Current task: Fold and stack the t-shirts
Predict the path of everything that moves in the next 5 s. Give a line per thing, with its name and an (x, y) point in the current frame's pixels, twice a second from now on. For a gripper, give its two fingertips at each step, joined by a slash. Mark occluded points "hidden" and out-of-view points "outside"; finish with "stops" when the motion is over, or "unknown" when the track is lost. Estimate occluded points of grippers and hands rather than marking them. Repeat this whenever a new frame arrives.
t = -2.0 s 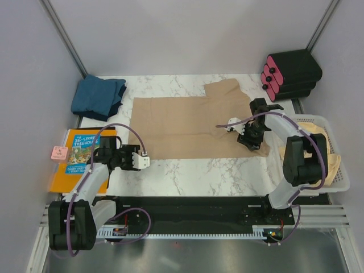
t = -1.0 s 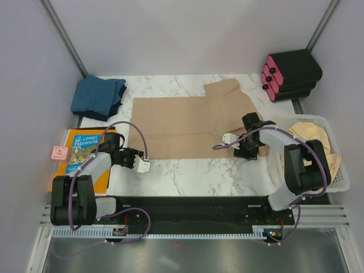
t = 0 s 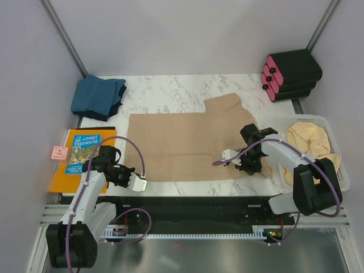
robot's left gripper: (135, 179)/(135, 179) (135, 168)/(132, 186) (134, 114)/(138, 130) (136, 108)/(140, 121) (137, 108)/(140, 120) (138, 111)/(139, 123) (137, 113)/(136, 124) (136, 121)/(136, 126) (138, 124)/(138, 124) (137, 115)/(137, 115) (133, 128)/(133, 128)
robot's right gripper: (248, 174)/(248, 174) (246, 176)/(243, 160) (228, 118)/(235, 106) (226, 101)/(235, 93) (229, 101)/(238, 95) (230, 102)/(239, 96) (229, 102)/(238, 97) (229, 102)/(234, 98) (229, 101)/(229, 101) (233, 88)/(233, 88) (239, 112)/(239, 112)

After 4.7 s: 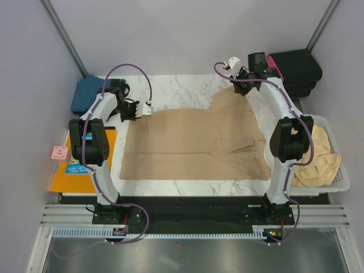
tan t-shirt: (197, 142) (197, 153) (195, 157) stops
robot's left gripper: (135, 120)/(135, 120) (132, 135)/(132, 135) (128, 141)/(128, 141) (128, 151)/(128, 151) (129, 147)/(125, 160) (133, 130)/(132, 143) (140, 137)/(138, 149) (140, 139)/(139, 151) stops
robot's right gripper: (236, 92)/(236, 92) (241, 121)/(241, 121) (242, 148)/(242, 148) (244, 152)/(244, 152) (243, 162)/(242, 148) (231, 145)/(231, 145) (225, 142)/(225, 142) (222, 152)/(222, 152) (222, 152)/(223, 148) (223, 145)/(223, 145) (223, 150)/(224, 144)

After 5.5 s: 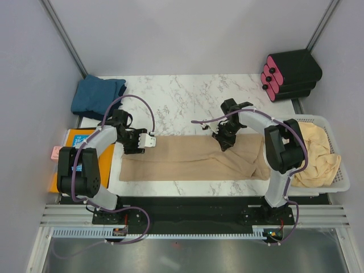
tan t-shirt: (195, 158) (195, 158) (195, 158) (195, 159) (195, 159) (199, 152) (198, 130) (198, 129) (198, 129) (198, 129) (200, 135)
robot's left gripper: (140, 141)/(139, 152) (140, 141)/(139, 152) (141, 140)/(139, 151) (142, 140)/(140, 151) (142, 138)/(140, 149) (138, 131)/(138, 143) (137, 132)/(137, 144) (133, 124)/(138, 136) (96, 108)/(112, 116) (98, 111)/(114, 119) (104, 109)/(119, 120)
robot's right gripper: (222, 150)/(222, 150) (223, 150)/(223, 150) (217, 166)/(217, 166) (218, 176)/(217, 166) (240, 144)/(240, 144) (240, 135)/(240, 135) (223, 96)/(223, 96) (220, 79)/(221, 78) (180, 128)/(180, 128) (167, 151)/(167, 151) (174, 160)/(174, 160)

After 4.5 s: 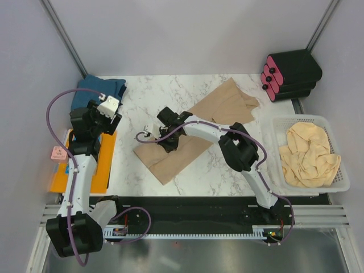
tan t-shirt: (198, 129) (200, 136) (212, 148) (213, 148) (213, 148) (209, 146) (203, 143) stops
robot's left gripper: (98, 110)/(115, 119) (104, 109)/(119, 120) (110, 109)/(123, 121) (116, 113)/(128, 126) (116, 115)/(128, 127) (118, 115)/(129, 127) (123, 116)/(133, 128) (127, 117)/(137, 131) (140, 132)/(146, 152) (157, 173)/(153, 190) (163, 193)/(155, 212)
robot's right gripper: (168, 151)/(168, 151) (176, 162)/(176, 162) (205, 180)/(205, 180) (206, 103)/(206, 103) (224, 103)/(224, 103) (215, 100)/(215, 100) (194, 100)/(194, 100) (207, 90)/(207, 90) (215, 122)/(220, 104) (241, 180)/(240, 161) (243, 190)/(237, 172)

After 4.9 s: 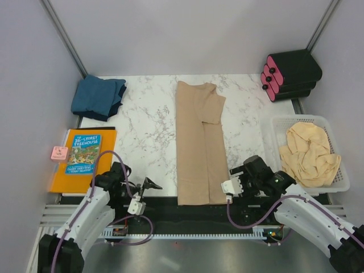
robot's left gripper: (162, 190)/(155, 209) (167, 188)/(159, 206) (167, 165)/(164, 184) (172, 173)/(167, 189) (183, 180)/(174, 193) (185, 188)/(175, 200) (183, 195)/(172, 204) (185, 196)/(176, 203) (187, 196)/(181, 200) (186, 196)/(186, 196) (183, 189)/(183, 189)
robot's right gripper: (244, 189)/(238, 171) (239, 188)/(232, 171) (232, 181)/(231, 161) (236, 188)/(232, 169) (236, 196)/(226, 179) (242, 204)/(228, 190) (237, 203)/(224, 190) (230, 201)/(220, 187) (228, 197)/(222, 189) (225, 192)/(225, 192) (227, 189)/(227, 189)

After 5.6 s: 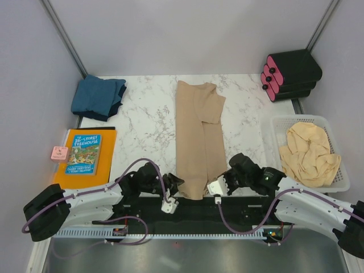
tan t-shirt: (201, 139) (200, 135) (200, 131) (200, 127) (200, 124) (200, 123) stops
robot's left gripper: (184, 182)/(182, 188) (188, 173)/(188, 173) (186, 166)/(186, 166) (186, 151)/(186, 151) (186, 141)/(186, 141) (185, 133)/(185, 133) (185, 124)/(185, 124) (182, 114)/(186, 128) (180, 112)/(184, 126) (182, 117)/(183, 131) (183, 117)/(184, 132)
robot's right gripper: (220, 177)/(220, 177) (216, 172)/(216, 172) (216, 159)/(216, 159) (219, 152)/(219, 152) (219, 138)/(219, 138) (218, 131)/(218, 131) (216, 123)/(216, 123) (218, 121)/(222, 106) (225, 107)/(231, 97) (217, 129)/(221, 123) (214, 123)/(217, 119)

